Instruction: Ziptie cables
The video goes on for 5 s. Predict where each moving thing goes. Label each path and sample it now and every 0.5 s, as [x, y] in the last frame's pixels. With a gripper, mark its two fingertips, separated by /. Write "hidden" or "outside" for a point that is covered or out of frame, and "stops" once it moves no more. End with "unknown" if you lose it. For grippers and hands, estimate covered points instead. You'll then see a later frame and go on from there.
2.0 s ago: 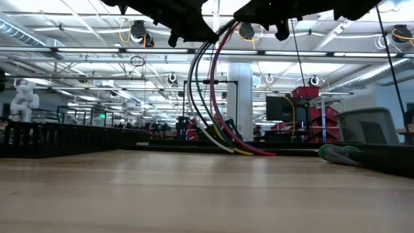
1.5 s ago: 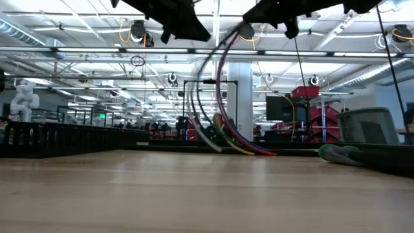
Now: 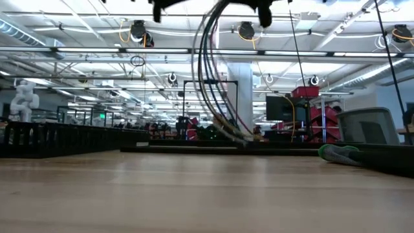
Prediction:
bundle of multicolored cables: [213, 76] [210, 82] [206, 87] [205, 87] [204, 88] [204, 88] [203, 89] [203, 89] [205, 89] [208, 87] [204, 119]
robot's left gripper: outside [204, 17]/[203, 4] [211, 38]/[213, 26] [218, 44]/[222, 33] [218, 44]/[219, 41] [217, 46]/[217, 45] [216, 46]/[217, 45] [217, 55]/[218, 54] [214, 63]/[215, 62] [221, 47]/[224, 41] [216, 33]/[220, 22]
robot's right gripper: outside [214, 17]/[215, 18] [215, 17]/[215, 18] [215, 15]/[215, 17] [215, 16]/[215, 17] [214, 17]/[215, 19] [214, 18]/[215, 19] [215, 19]/[215, 20] [215, 19]/[215, 21] [215, 13]/[216, 14] [220, 26]/[225, 33]

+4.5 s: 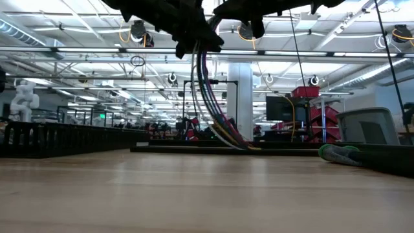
bundle of multicolored cables: [208, 87] [204, 119] [202, 144] [202, 144] [203, 144] [204, 144] [208, 144] [208, 139] [212, 125] [239, 110] [245, 85]
black zip tie: hidden hidden [162, 140] [162, 140] [166, 139] [169, 138] [173, 138] [176, 136] [187, 132] [215, 128] [226, 111]
robot's left gripper: [221, 47]/[224, 41] [216, 33]/[220, 22] [174, 20]/[177, 12] [166, 72]/[167, 66] [168, 83]/[168, 78] [167, 84]/[167, 79] [164, 86]/[165, 81] [163, 87]/[163, 82] [163, 87]/[163, 83] [176, 81]/[177, 76] [181, 76]/[183, 72]
robot's right gripper: [215, 13]/[216, 14] [220, 26]/[225, 33] [250, 33]/[256, 38] [251, 72]/[253, 76] [219, 120]/[221, 120] [211, 142]/[215, 140] [212, 152]/[215, 150] [206, 141]/[206, 141] [210, 118]/[210, 118] [263, 106]/[263, 106] [281, 68]/[281, 68]

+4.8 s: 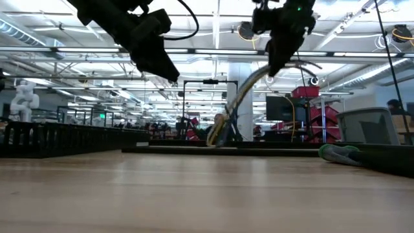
bundle of multicolored cables: [249, 89] [239, 80] [229, 71] [229, 67] [228, 70] [225, 75] [221, 74] [218, 67] stops
black zip tie: [228, 118] [224, 102] [221, 86] [217, 84] [217, 86] [218, 88] [217, 87] [208, 78] [204, 73] [207, 75] [208, 76]
robot's left gripper: [177, 80]/[179, 76] [184, 72]/[187, 68] [183, 73]/[186, 70] [182, 74]/[186, 70] [198, 51]/[202, 46] [208, 62]/[212, 54] [214, 56]/[217, 48] [218, 63]/[223, 56] [220, 56]/[226, 49] [219, 76]/[225, 72] [220, 87]/[226, 83]
robot's right gripper: [272, 75]/[272, 75] [286, 65]/[286, 65] [248, 41]/[248, 41] [259, 45]/[259, 45] [250, 47]/[250, 47] [245, 44]/[245, 44] [244, 42]/[244, 42] [239, 37]/[239, 37] [237, 34]/[237, 34] stops

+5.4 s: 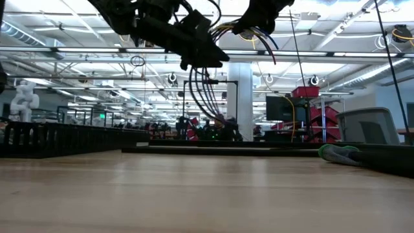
bundle of multicolored cables: [213, 63] [213, 63] [212, 65] [211, 68] [213, 69] [215, 70] [215, 70] [214, 70] [225, 75] [217, 76] [240, 118]
black zip tie: [204, 75] [205, 75] [204, 78] [202, 81] [205, 84] [210, 88] [212, 89] [210, 88] [221, 98] [209, 97] [223, 122]
robot's left gripper: [223, 64]/[229, 58] [221, 62]/[223, 61] [220, 68]/[220, 67] [219, 78]/[219, 78] [221, 85]/[221, 85] [224, 91]/[225, 90] [227, 86]/[228, 85] [224, 71]/[230, 66] [202, 50]/[208, 45] [184, 38]/[189, 33] [179, 47]/[183, 43]
robot's right gripper: [234, 31]/[234, 31] [234, 31]/[234, 31] [234, 32]/[234, 32] [234, 33]/[234, 33] [235, 33]/[235, 33] [234, 32]/[234, 32] [234, 31]/[234, 31] [234, 31]/[234, 31] [241, 40]/[241, 40] [230, 43]/[230, 43] [255, 75]/[254, 78]

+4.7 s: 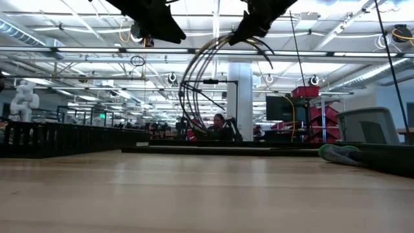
bundle of multicolored cables: [207, 74] [263, 148] stops
black zip tie: [195, 91] [241, 142] [241, 142] [241, 142] [241, 142] [241, 142] [241, 142] [241, 142] [241, 141] [240, 136] [238, 127]
robot's left gripper: [181, 43]/[186, 39] [178, 48]/[182, 45] [206, 97]/[208, 94] [224, 88]/[226, 85] [205, 89]/[208, 85] [199, 94]/[200, 91] [199, 94]/[200, 91] [198, 94]/[200, 91] [198, 94]/[200, 91] [200, 89]/[202, 87] [224, 66]/[227, 61]
robot's right gripper: [231, 44]/[231, 45] [276, 98]/[272, 101] [289, 63]/[293, 65] [288, 101]/[295, 108] [281, 125]/[293, 137] [279, 139]/[293, 150] [269, 139]/[282, 151] [269, 139]/[273, 143] [269, 139]/[269, 139] [263, 125]/[263, 125] [261, 99]/[261, 99]

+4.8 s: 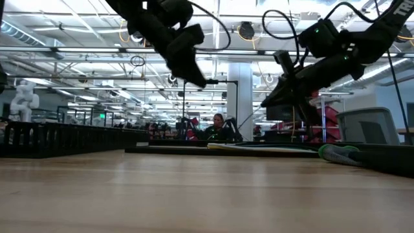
bundle of multicolored cables: [263, 148] [263, 147] [263, 147] [264, 147] [264, 147] [262, 147] [253, 147] [267, 144] [268, 143] [270, 148] [270, 148]
black zip tie: [239, 128] [237, 125] [237, 123] [236, 122] [236, 121] [237, 121] [237, 121] [246, 107] [246, 104] [240, 123] [240, 123]
gray and green work glove: [342, 155] [342, 155] [342, 155] [342, 155] [342, 155] [342, 155] [342, 155] [352, 155] stops
robot's left gripper: [206, 85]/[207, 82] [230, 80]/[232, 72] [231, 117]/[233, 111] [244, 124]/[249, 119] [244, 124]/[244, 124] [241, 129]/[241, 129] [230, 139]/[231, 139] [250, 114]/[250, 113] [249, 108]/[250, 108] [249, 107]/[251, 106] [254, 99]/[257, 97]
robot's right gripper: [261, 105]/[261, 105] [261, 98]/[261, 98] [260, 96]/[260, 96] [259, 94]/[259, 94] [259, 94]/[259, 94] [257, 89]/[257, 89] [256, 80]/[256, 80] [286, 121]/[286, 121] [287, 128]/[289, 130] [264, 114]/[270, 122] [265, 119]/[271, 128]

